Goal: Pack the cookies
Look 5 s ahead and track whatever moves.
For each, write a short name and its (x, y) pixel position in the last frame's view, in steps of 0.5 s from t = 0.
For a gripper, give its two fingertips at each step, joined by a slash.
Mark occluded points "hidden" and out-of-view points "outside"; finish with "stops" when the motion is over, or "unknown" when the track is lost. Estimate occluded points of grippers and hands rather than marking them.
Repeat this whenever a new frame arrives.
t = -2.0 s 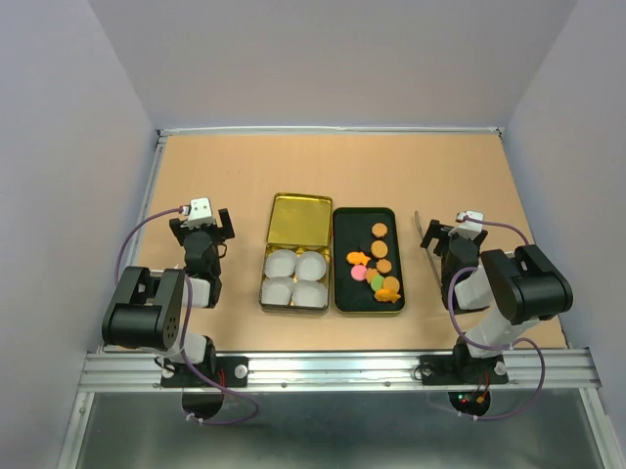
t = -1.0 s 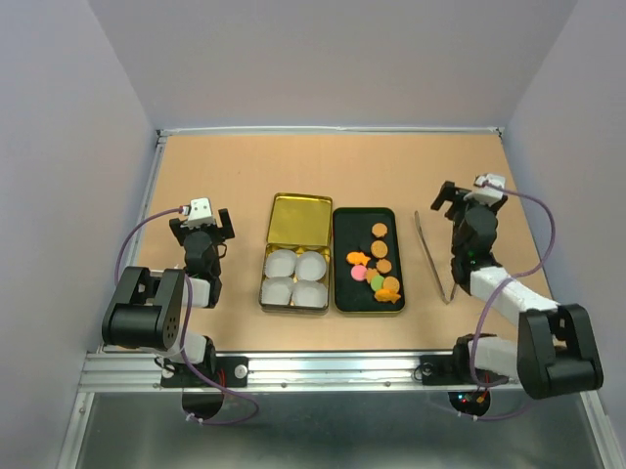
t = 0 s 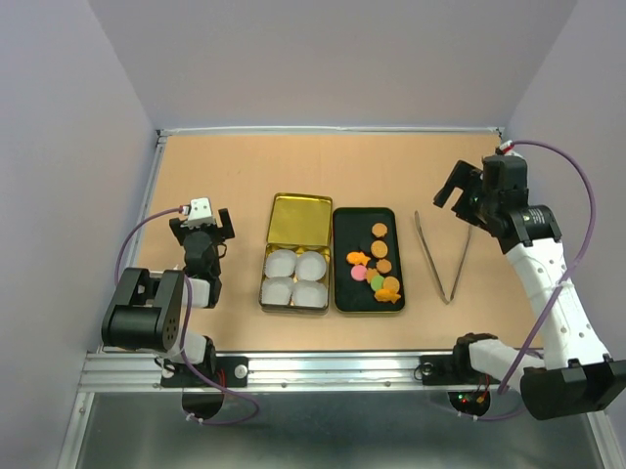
metal tongs: (445, 256) (445, 256) (445, 256) (445, 256) (445, 256) (445, 256) (445, 256) (440, 246) (433, 232) (430, 219) (429, 215)
robot's left gripper: (188, 217)/(220, 212) (170, 156)/(204, 146) (216, 196)/(243, 182) (234, 208)/(262, 196) (233, 218)/(261, 207) (232, 218)/(260, 209) (227, 222)/(256, 211) stops
robot's right gripper: (439, 196)/(471, 212) (422, 208)/(453, 223) (429, 226)/(462, 240) (429, 260)/(463, 273) (431, 292)/(464, 307) (427, 285)/(458, 301) (426, 280)/(455, 295) (425, 263)/(453, 274) (418, 253)/(438, 257) (414, 229)/(444, 236) (416, 223)/(437, 229)

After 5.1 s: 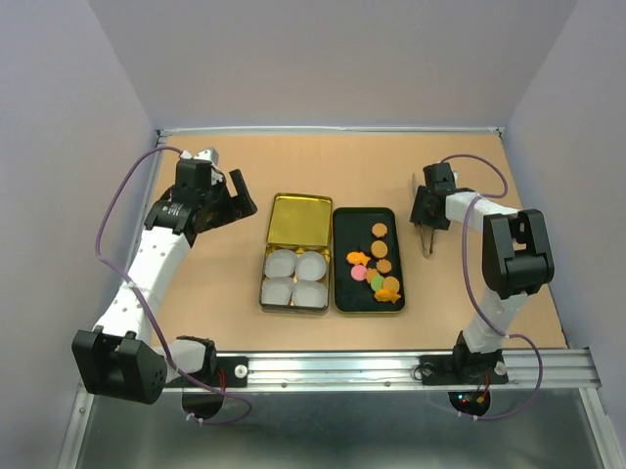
metal tongs: (429, 214) (426, 214) (417, 190) (368, 181) (353, 182) (352, 174) (350, 173) (344, 168) (335, 161) (336, 150) (335, 153)
robot's left gripper: (225, 218)/(256, 208) (232, 217)/(262, 207) (250, 197)/(278, 188) (316, 171)/(342, 168) (335, 165)/(362, 161) (337, 166)/(361, 159) (351, 156)/(359, 153) (345, 159)/(352, 156) (337, 150)/(342, 146) (337, 138)/(341, 134) (334, 144)/(344, 133)
robot's right gripper: (417, 223)/(435, 227) (424, 226)/(424, 227) (410, 200)/(411, 201) (363, 190)/(364, 190) (348, 190)/(349, 191) (348, 183)/(349, 183) (342, 180)/(344, 181) (330, 180)/(341, 187) (325, 188)/(337, 194) (323, 182)/(333, 188) (322, 180)/(327, 184)

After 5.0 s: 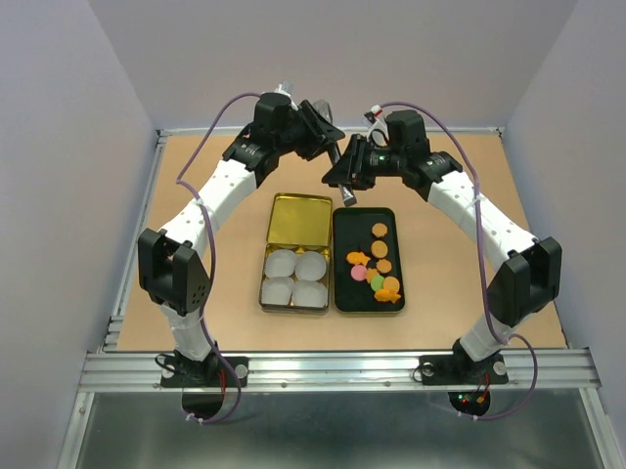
metal tongs: (335, 153) (336, 153) (349, 170) (379, 210) (402, 243) (395, 248) (394, 248) (392, 248) (391, 240) (389, 229) (394, 237)
robot's left gripper: (334, 144)/(344, 133) (328, 151)/(347, 134) (302, 158)/(328, 141) (246, 160)/(274, 143) (248, 191)/(276, 175) (247, 188)/(274, 173) (245, 189)/(272, 174) (238, 195)/(265, 179) stops
robot's right gripper: (322, 180)/(327, 184) (323, 181)/(327, 183) (329, 182)/(333, 184) (370, 225)/(375, 226) (392, 268)/(403, 270) (386, 269)/(401, 271) (385, 269)/(400, 271) (385, 271)/(398, 272) (384, 262)/(394, 263) (382, 252)/(390, 252) (388, 260)/(403, 261)

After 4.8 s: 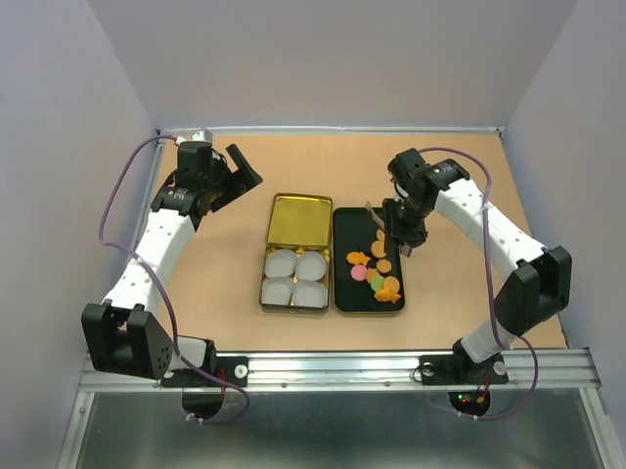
metal tongs: (390, 228) (399, 251) (396, 252) (394, 253) (393, 239) (377, 219) (330, 231) (319, 247) (308, 264) (316, 241) (324, 218)
round orange cookie: (384, 234) (384, 234) (384, 234) (383, 234) (380, 226) (361, 206) (300, 217) (290, 241) (281, 265) (284, 265) (287, 265)
robot's left gripper: (234, 195)/(260, 179) (235, 197)/(261, 181) (235, 197)/(261, 180) (235, 197)/(261, 180) (234, 198)/(260, 182) (234, 198)/(260, 182) (241, 177)/(267, 161) (247, 167)/(273, 151) (248, 168)/(273, 152) (246, 172)/(272, 156) (240, 174)/(266, 158)
robot's right gripper: (384, 252)/(398, 253) (391, 272)/(406, 273) (390, 273)/(405, 274) (389, 274)/(401, 274) (389, 265)/(397, 265) (374, 241)/(381, 242) (334, 254)/(340, 253) (322, 282)/(328, 280) (318, 286)/(326, 283) (316, 280)/(325, 276) (326, 248)/(337, 245)

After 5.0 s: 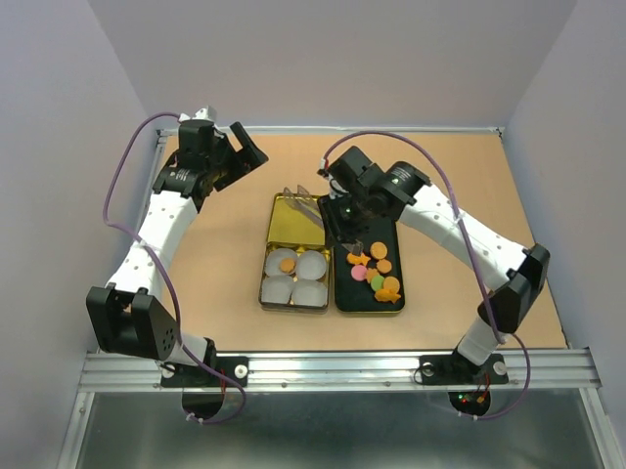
metal tongs: (324, 218) (388, 238) (389, 262) (388, 269) (389, 273) (385, 274) (386, 269) (367, 242) (341, 253) (333, 262) (333, 264)
round orange cookie: (379, 250) (379, 250) (379, 250) (379, 250) (379, 250) (376, 250) (374, 256) (347, 232) (312, 245) (306, 258) (308, 264)
robot's left gripper: (240, 174)/(266, 158) (250, 177)/(275, 163) (251, 194)/(277, 179) (249, 196)/(275, 182) (248, 197)/(274, 184) (247, 197)/(273, 184) (246, 197)/(273, 184) (246, 197)/(272, 184) (246, 198)/(272, 185) (244, 197)/(271, 184) (244, 203)/(271, 190)
robot's right gripper: (326, 248)/(337, 245) (390, 267)/(404, 267) (385, 285)/(399, 286) (386, 290)/(402, 291) (388, 298)/(406, 299) (383, 296)/(397, 296) (383, 295)/(395, 296) (363, 263)/(375, 263) (341, 280)/(352, 279) (335, 289)/(346, 288) (334, 290)/(348, 288)

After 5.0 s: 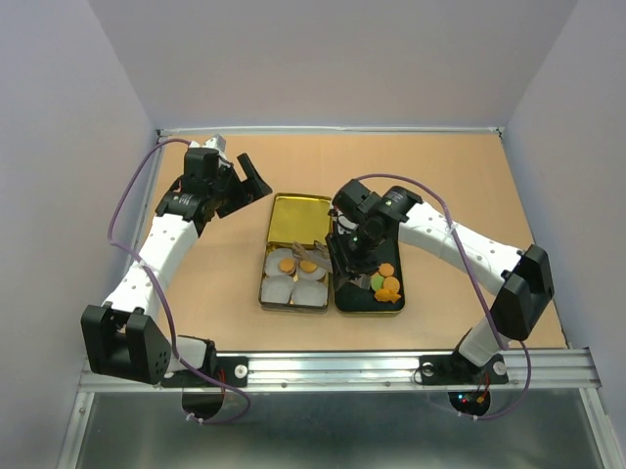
metal tongs: (333, 264) (331, 233) (360, 225) (379, 235) (379, 248) (377, 253) (377, 256) (376, 242) (339, 266) (330, 291) (330, 309)
dark chocolate cookie: hidden hidden hidden (369, 242) (369, 242) (369, 242) (371, 242) (368, 232) (323, 255) (310, 276) (306, 291)
robot's left gripper: (244, 203)/(271, 190) (243, 203)/(270, 190) (250, 206)/(275, 194) (250, 218)/(276, 205) (250, 220)/(276, 207) (249, 226)/(275, 213) (250, 227)/(275, 215) (251, 235)/(277, 223) (250, 232)/(276, 222) (246, 233)/(272, 222) (244, 231)/(270, 220)
robot's right gripper: (334, 290)/(348, 288) (329, 262)/(343, 260) (352, 248)/(367, 251) (375, 258)/(390, 262) (368, 269)/(384, 273) (365, 273)/(382, 277) (368, 279)/(380, 281) (367, 267)/(378, 270) (338, 273)/(350, 276) (328, 325)/(340, 325) (329, 334)/(341, 333)

